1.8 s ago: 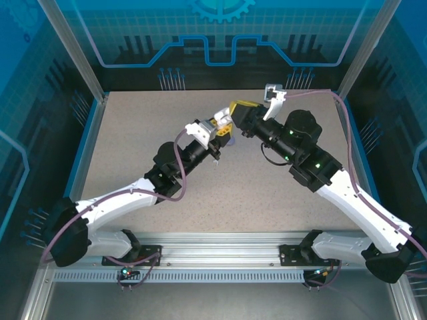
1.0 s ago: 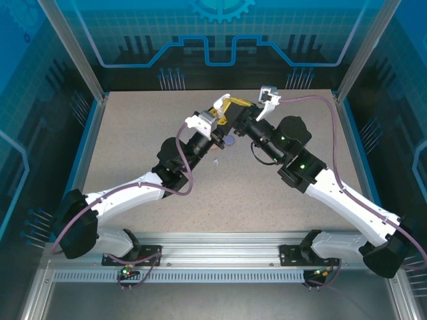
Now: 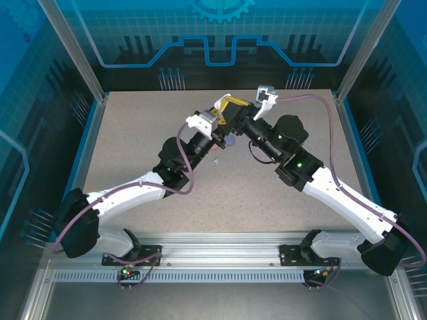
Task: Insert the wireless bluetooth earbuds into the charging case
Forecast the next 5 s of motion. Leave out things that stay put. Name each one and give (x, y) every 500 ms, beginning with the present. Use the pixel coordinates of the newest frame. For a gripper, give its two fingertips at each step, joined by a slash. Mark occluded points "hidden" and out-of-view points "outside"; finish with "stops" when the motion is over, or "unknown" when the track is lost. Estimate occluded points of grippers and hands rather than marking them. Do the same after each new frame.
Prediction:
white charging case: (222, 105) (222, 106) (223, 107) (224, 108) (218, 109) (199, 112) (181, 115) (172, 118) stops
robot's left gripper: (227, 108)/(232, 111) (228, 108)/(233, 111) (229, 109)/(233, 112) (229, 111)/(234, 114) (229, 110)/(234, 113) (209, 106)/(214, 109) (184, 117)/(189, 119) (173, 119)/(178, 121) stops
robot's right gripper: (224, 100)/(228, 99) (225, 101)/(228, 100) (226, 104)/(229, 104) (226, 107)/(232, 107) (225, 103)/(238, 103) (269, 106)/(285, 111) (227, 149)/(243, 151) (211, 160)/(224, 158) (210, 162)/(221, 159) stops

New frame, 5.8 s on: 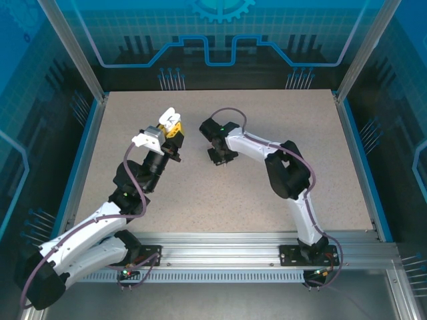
white charging case: (170, 120) (178, 120) (188, 121) (200, 122) (207, 123) (208, 123) stops
white earbud: (224, 163) hidden hidden hidden hidden (212, 116) (212, 117) (213, 117) (212, 119) hidden hidden
robot's left gripper: (173, 121)/(178, 123) (180, 122)/(185, 124) (194, 121)/(199, 124) (207, 123)/(211, 127) (212, 125)/(216, 129) stops
robot's right gripper: (220, 161)/(224, 159) (227, 117)/(233, 115) (230, 98)/(236, 95) (217, 107)/(222, 102) (214, 113)/(218, 109) (215, 113)/(219, 109) (216, 113)/(220, 109) (216, 116)/(220, 112) (214, 117)/(220, 112) (214, 118)/(223, 109) (218, 118)/(230, 108)

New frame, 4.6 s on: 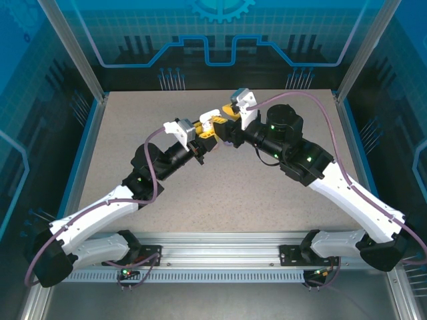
white charging case: (210, 120) (210, 120) (211, 121) (217, 126) (223, 132) (227, 137) (226, 141) (225, 155) (228, 162) (230, 167) (230, 167)
robot's left gripper: (214, 123)/(218, 127) (215, 123)/(218, 127) (215, 124)/(219, 127) (223, 133)/(226, 137) (227, 136)/(230, 140) (229, 138)/(232, 141) (228, 135)/(231, 139) (224, 161)/(227, 162) (231, 170)/(234, 170) (218, 168)/(231, 163) (180, 154)/(199, 148)
robot's right gripper: (214, 118)/(224, 109) (217, 120)/(230, 109) (232, 101)/(247, 91) (221, 89)/(234, 85) (215, 107)/(225, 105) (223, 122)/(231, 120) (244, 120)/(258, 120) (261, 148)/(275, 153) (264, 150)/(277, 155) (265, 149)/(280, 154) (271, 146)/(294, 154)

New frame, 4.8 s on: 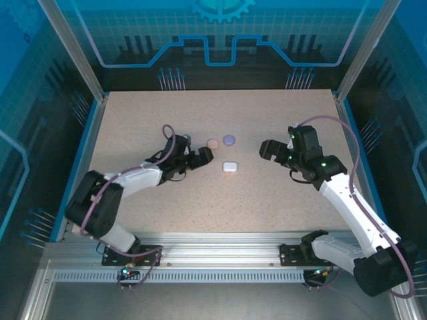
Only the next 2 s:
robot's left gripper: (192, 163)/(210, 156) (158, 140)/(181, 138) (129, 144)/(154, 142) (128, 150)/(152, 148) (141, 155)/(163, 155)
robot's right gripper: (265, 148)/(287, 155) (289, 146)/(313, 154) (299, 150)/(324, 156) (292, 149)/(316, 152) (276, 151)/(299, 148)

